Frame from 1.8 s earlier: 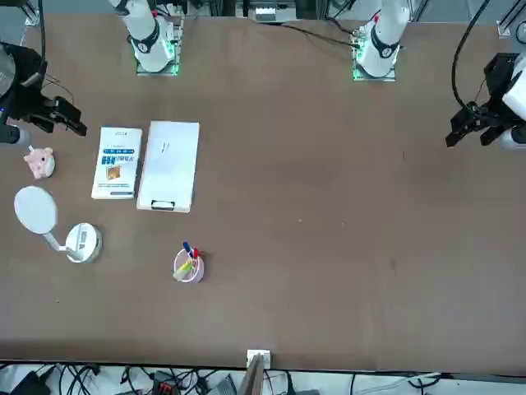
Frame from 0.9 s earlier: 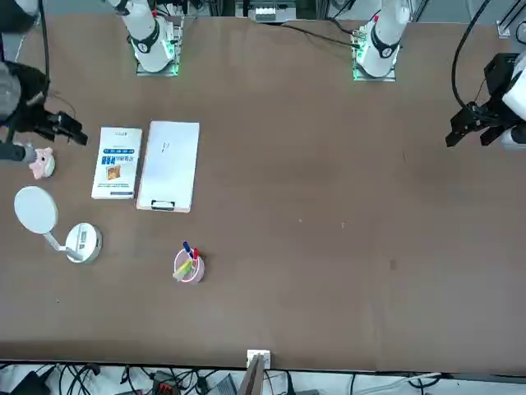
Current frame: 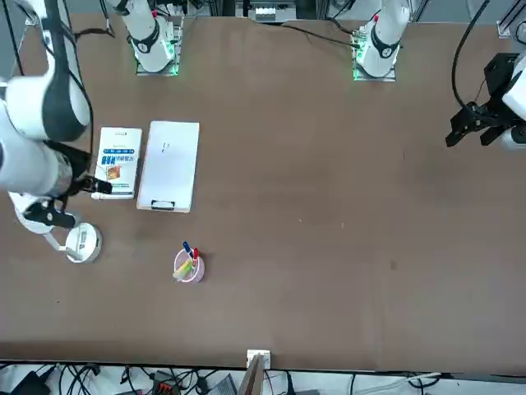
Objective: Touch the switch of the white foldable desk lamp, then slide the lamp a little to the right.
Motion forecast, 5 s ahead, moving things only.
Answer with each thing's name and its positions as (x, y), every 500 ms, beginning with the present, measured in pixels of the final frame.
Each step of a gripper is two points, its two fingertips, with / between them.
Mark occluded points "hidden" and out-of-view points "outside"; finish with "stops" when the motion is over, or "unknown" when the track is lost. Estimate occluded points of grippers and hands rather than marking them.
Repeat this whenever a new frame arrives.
left gripper: (111, 191)/(79, 189) (120, 206)/(91, 204) (126, 218)/(100, 217) (122, 223)/(100, 222) (116, 228)/(100, 228) (112, 230)/(102, 230) (110, 233)/(104, 233) (110, 235)/(106, 235) stops

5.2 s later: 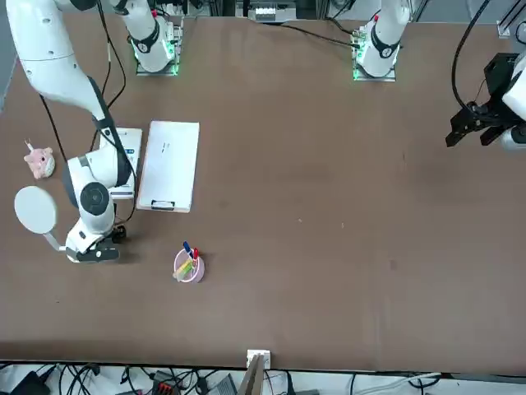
left gripper: (108, 237)/(104, 237) (105, 237)/(101, 237) (96, 237)/(92, 237) (97, 235)/(92, 235) (104, 229)/(95, 230) (107, 224)/(90, 233) (94, 224)/(68, 244) (91, 227)/(72, 253) (90, 229)/(73, 258) (88, 230)/(72, 259) (83, 232)/(66, 261)

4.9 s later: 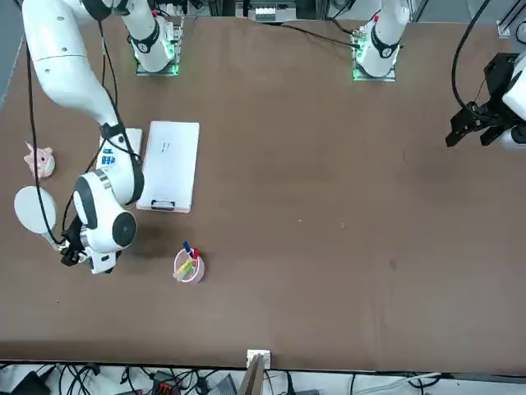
white foldable desk lamp: (58, 225) (58, 225) (58, 225) (58, 225) (58, 225) (59, 224) (58, 223) (50, 210) (40, 197) (42, 188) (48, 187)
left gripper: (84, 231)/(67, 260) (79, 233)/(62, 263) (79, 237)/(66, 267) (74, 239)/(63, 267) (67, 245)/(62, 258) (66, 248)/(63, 254) (64, 247)/(62, 253) (54, 234)/(51, 240) (45, 222)/(42, 228) (43, 217)/(39, 222) (48, 216)/(44, 221)

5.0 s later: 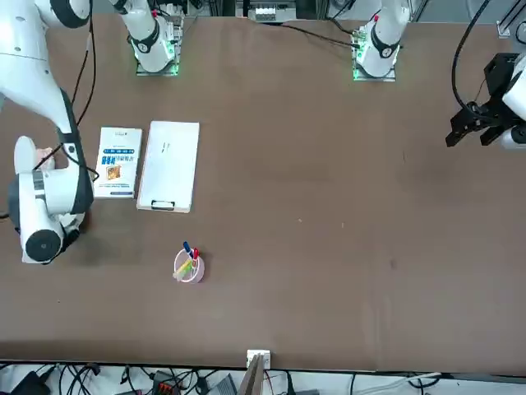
left gripper: (48, 216)/(44, 221) (51, 216)/(47, 221) (55, 214)/(44, 223) (62, 215)/(40, 231) (71, 220)/(42, 240) (81, 211)/(48, 229) (88, 186)/(51, 198) (88, 149)/(50, 155) (86, 111)/(47, 113) (84, 97)/(45, 97) (76, 121)/(39, 116)

